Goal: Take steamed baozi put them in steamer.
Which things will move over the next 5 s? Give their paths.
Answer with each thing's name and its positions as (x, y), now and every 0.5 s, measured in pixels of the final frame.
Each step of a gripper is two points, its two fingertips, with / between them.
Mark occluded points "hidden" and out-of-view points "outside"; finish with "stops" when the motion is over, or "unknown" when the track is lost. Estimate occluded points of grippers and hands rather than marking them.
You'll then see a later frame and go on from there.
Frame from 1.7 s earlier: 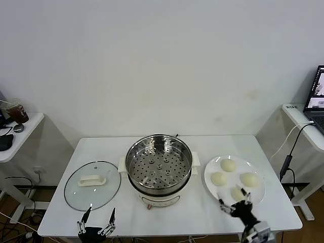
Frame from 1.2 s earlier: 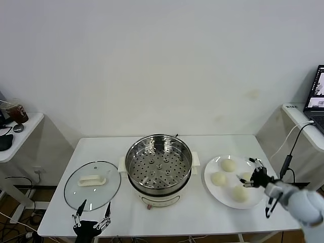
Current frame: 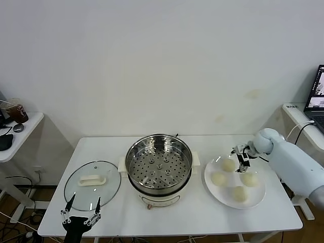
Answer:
white baozi: (228, 165) (228, 164) (227, 162) (215, 145) (183, 131) (159, 146) (158, 151) stops
robot's left gripper: (75, 195)/(99, 198) (72, 195)/(97, 197) (72, 195)/(97, 197) (73, 191)/(98, 194) (68, 187)/(94, 190) (62, 186)/(89, 188) (61, 186)/(88, 188) (60, 186)/(87, 188) (55, 182)/(82, 183) (55, 182)/(82, 183) (51, 184)/(79, 185)
robot's right gripper: (229, 156)/(234, 171) (227, 159)/(230, 171) (228, 158)/(230, 165) (214, 132)/(217, 139) (168, 132)/(175, 138) (155, 148)/(164, 151) (152, 152)/(162, 153) (149, 145)/(167, 149) (188, 133)/(202, 147) (223, 155)/(231, 173) (223, 165)/(229, 182)

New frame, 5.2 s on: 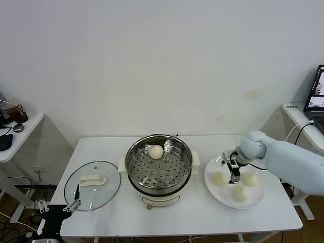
white baozi: (219, 179) (219, 179) (218, 178) (220, 163) (195, 144) (163, 148) (144, 161) (141, 165) stops
robot's left gripper: (50, 184)/(77, 185) (49, 184)/(76, 185) (49, 184)/(77, 184) (50, 180)/(78, 181) (50, 176)/(78, 177) (47, 174)/(76, 176) (46, 172)/(75, 174) (45, 172)/(75, 174) (48, 172)/(77, 173) (51, 174)/(79, 176) (47, 177)/(76, 178)
robot's right gripper: (220, 167)/(226, 184) (216, 170)/(221, 184) (217, 173)/(220, 182) (218, 155)/(221, 164) (192, 134)/(194, 144) (157, 146)/(159, 156) (142, 159)/(143, 169) (141, 158)/(143, 173) (178, 146)/(184, 165) (228, 162)/(236, 181) (240, 178)/(248, 197)

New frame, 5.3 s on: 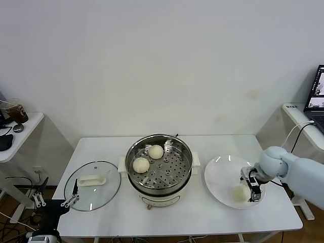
white baozi: (239, 194) (238, 184) (237, 174) (211, 162) (170, 156) (162, 172) (161, 176) stops
robot's left gripper: (47, 178)/(75, 179) (46, 177)/(75, 179) (46, 175)/(75, 177) (46, 171)/(75, 172) (42, 172)/(72, 173) (41, 174)/(70, 175) (41, 175)/(70, 175) (40, 172)/(69, 173) (45, 169)/(74, 171) (48, 171)/(76, 174) (47, 173)/(75, 175)
robot's right gripper: (240, 184)/(247, 202) (237, 187)/(241, 199) (238, 177)/(241, 186) (207, 136)/(211, 146) (163, 157)/(172, 163) (156, 173)/(166, 175) (154, 176)/(170, 177) (158, 152)/(178, 159) (215, 140)/(228, 156) (247, 158)/(255, 175) (253, 170)/(258, 186)

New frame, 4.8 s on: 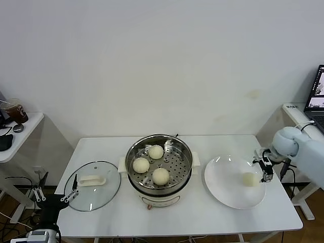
white baozi: (250, 179) (250, 179) (249, 180) (249, 171) (213, 158) (177, 146) (173, 157) stops
robot's right gripper: (253, 167)/(259, 183) (250, 172)/(254, 186) (249, 175)/(251, 185) (247, 165)/(249, 172) (211, 133)/(212, 142) (177, 144)/(179, 152) (175, 154)/(176, 162) (174, 154)/(176, 167) (176, 147)/(178, 166) (179, 139)/(172, 158) (200, 135)/(184, 150)

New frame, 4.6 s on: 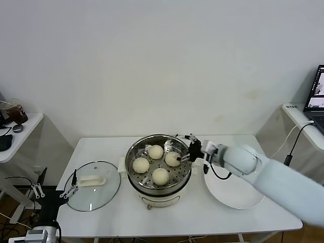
glass lid with white handle: (93, 186) (93, 186) (93, 186) (93, 186) (93, 186) (93, 186) (91, 185) (80, 182) (74, 171) (117, 160) (150, 157)
robot's left gripper: (45, 168)/(74, 170) (48, 172)/(77, 173) (49, 177)/(73, 184) (76, 181)/(83, 193) (87, 171)/(90, 183) (89, 166)/(91, 176) (90, 170)/(90, 173) (78, 167)/(79, 169) (62, 149)/(63, 150) (113, 139)/(113, 141) (150, 135)/(150, 137)
robot's right gripper: (181, 135)/(172, 153) (210, 137)/(192, 151) (270, 159)/(245, 163) (291, 183)/(266, 181) (281, 193)/(258, 192) (275, 196)/(252, 195) (270, 196)/(247, 195) (264, 195)/(242, 196) (254, 195)/(232, 197) (243, 197)/(223, 199) (241, 198)/(220, 200)

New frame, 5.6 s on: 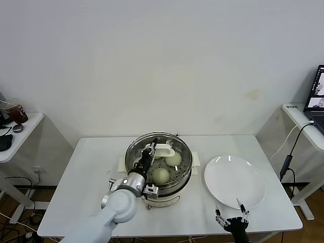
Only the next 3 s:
robot's left gripper: (156, 140)/(157, 141) (157, 141)/(157, 143) (158, 143)/(158, 145) (155, 142)/(158, 151) (133, 166)/(151, 182) (92, 196)/(117, 201) (76, 214)/(100, 214)
robot's right gripper: (239, 198)/(218, 201) (238, 200)/(217, 203) (237, 200)/(217, 203) (238, 200)/(217, 203) (237, 198)/(216, 202) (228, 200)/(208, 205) (224, 202)/(204, 207)

